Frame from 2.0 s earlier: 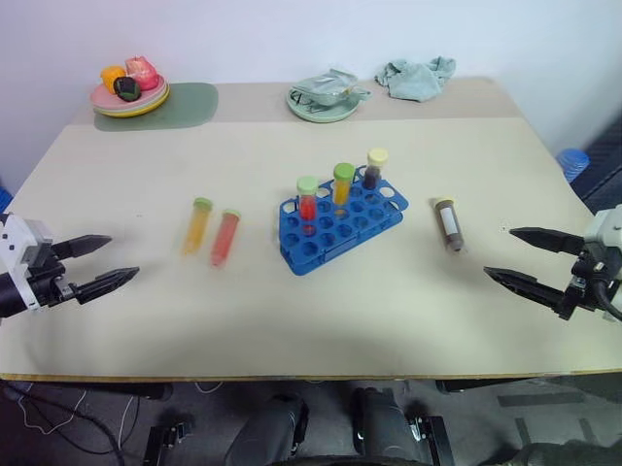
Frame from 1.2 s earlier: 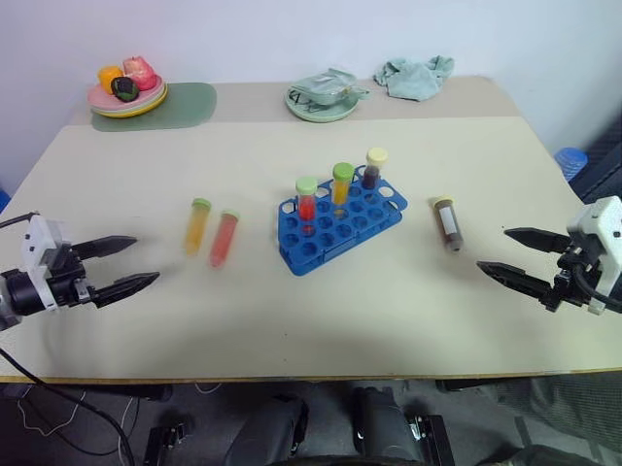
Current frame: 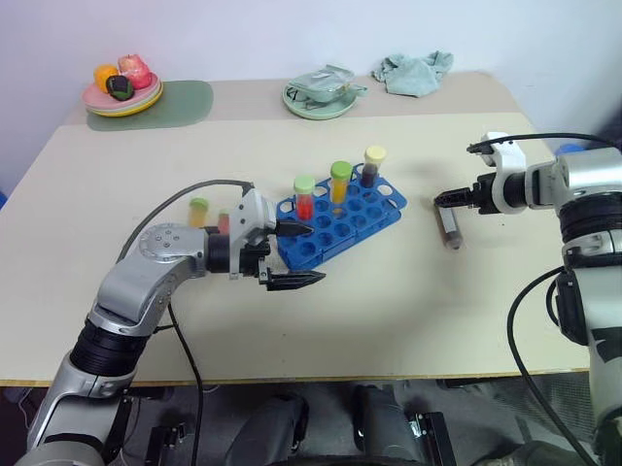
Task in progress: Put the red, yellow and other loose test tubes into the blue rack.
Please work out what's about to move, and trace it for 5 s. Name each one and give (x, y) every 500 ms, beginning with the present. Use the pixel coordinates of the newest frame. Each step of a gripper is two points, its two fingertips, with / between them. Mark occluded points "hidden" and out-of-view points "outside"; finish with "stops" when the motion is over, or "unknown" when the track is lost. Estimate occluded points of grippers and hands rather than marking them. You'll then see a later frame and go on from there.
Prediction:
brown test tube with white label: (448, 223) (443, 221) (443, 217) (419, 164) (398, 167) (378, 170) (367, 173) (364, 179) (360, 186) (367, 187) (373, 187)
yellow test tube with green cap: (194, 226) (191, 227) (183, 230) (185, 228) (178, 231) (172, 235) (169, 236) hidden hidden hidden hidden
red test tube with pale green cap: (222, 238) (218, 239) (211, 241) (213, 239) hidden hidden hidden hidden (192, 249) (198, 245) (203, 242)
left gripper: (314, 230)/(326, 275) (320, 232)/(336, 277) (319, 239)/(335, 282) (298, 248)/(317, 287) (282, 246)/(303, 284) (266, 243)/(288, 280) (256, 237)/(280, 271) (246, 222)/(274, 251) (236, 208)/(268, 230) (198, 201)/(232, 212) (184, 209)/(213, 218)
right gripper: (438, 196)/(433, 202) (431, 206)/(425, 214) (432, 203)/(425, 211) (423, 148)/(401, 157) (407, 151)/(384, 156) (390, 155)/(367, 154) (383, 154)/(358, 154) (386, 152)/(354, 159) (388, 149)/(350, 164) (389, 157)/(360, 190) (388, 165)/(373, 211)

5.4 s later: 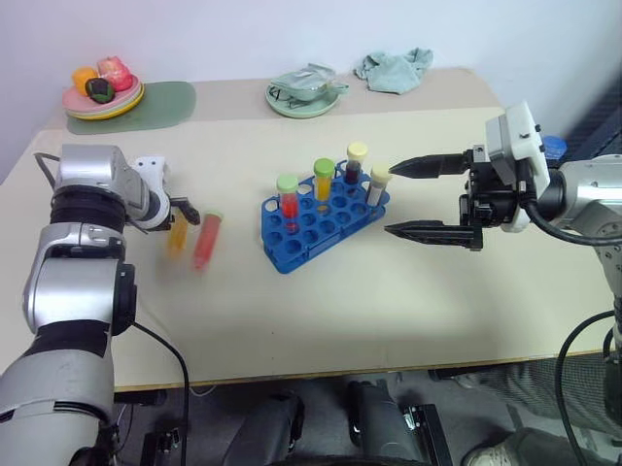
yellow test tube with green cap: (178, 230) (170, 216) (215, 206) (301, 193) (347, 184) (355, 189) (354, 202) (352, 207) stops
left gripper: (172, 216)/(198, 222) (174, 205)/(186, 210) (223, 191)/(231, 198) (303, 176)/(317, 187) (347, 169)/(363, 181) (355, 175)/(370, 189) (355, 174)/(378, 195) (271, 92)/(312, 96) (228, 159)/(249, 176) (215, 200)/(236, 218) (206, 216)/(236, 227)
right gripper: (388, 171)/(384, 228) (384, 174)/(379, 230) (395, 188)/(382, 239) (417, 206)/(390, 249) (433, 215)/(397, 252) (442, 224)/(404, 257) (448, 231)/(409, 261) (437, 220)/(403, 254) (433, 216)/(403, 252) (420, 220)/(395, 263) (401, 224)/(382, 279)

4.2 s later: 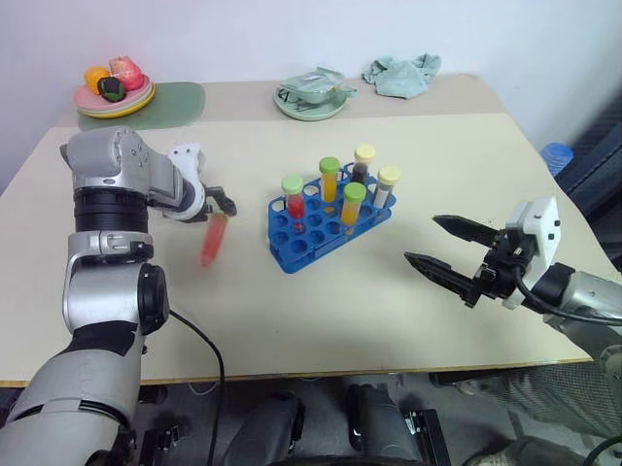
red test tube with pale green cap: (214, 239) (214, 239) (214, 239) (212, 240) (209, 241) (208, 241) (208, 240) (214, 236) (247, 214) (293, 193) (321, 205)
left gripper: (221, 190)/(235, 214) (211, 206)/(236, 222) (211, 221)/(227, 229) (223, 210)/(236, 219) (236, 199)/(244, 208) (220, 196)/(237, 214) (212, 210)/(228, 221) (214, 217)/(228, 223) (255, 193)/(266, 203) (293, 166)/(310, 182) (321, 182)/(336, 197)
right gripper: (432, 217)/(403, 254) (413, 221)/(390, 269) (395, 225)/(378, 283) (395, 223)/(379, 278) (395, 222)/(379, 273) (403, 222)/(385, 273) (409, 223)/(387, 273) (412, 223)/(389, 273) (412, 220)/(389, 269) (422, 221)/(394, 268) (435, 224)/(402, 270)

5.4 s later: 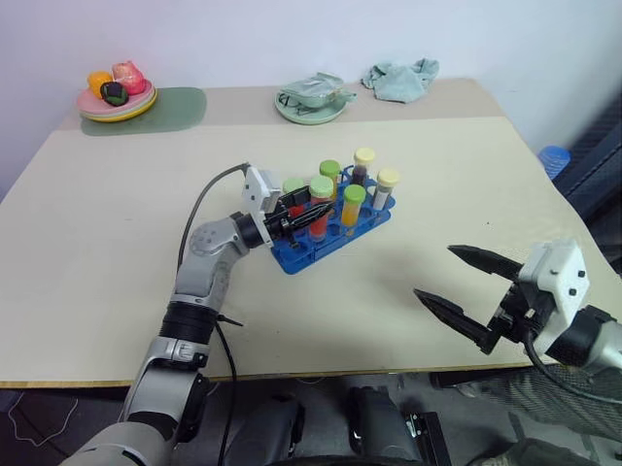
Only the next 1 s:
red test tube with pale green cap: (320, 208) (318, 214) (321, 224)
left gripper: (321, 186)/(335, 203) (318, 193)/(334, 210) (321, 197)/(341, 226)

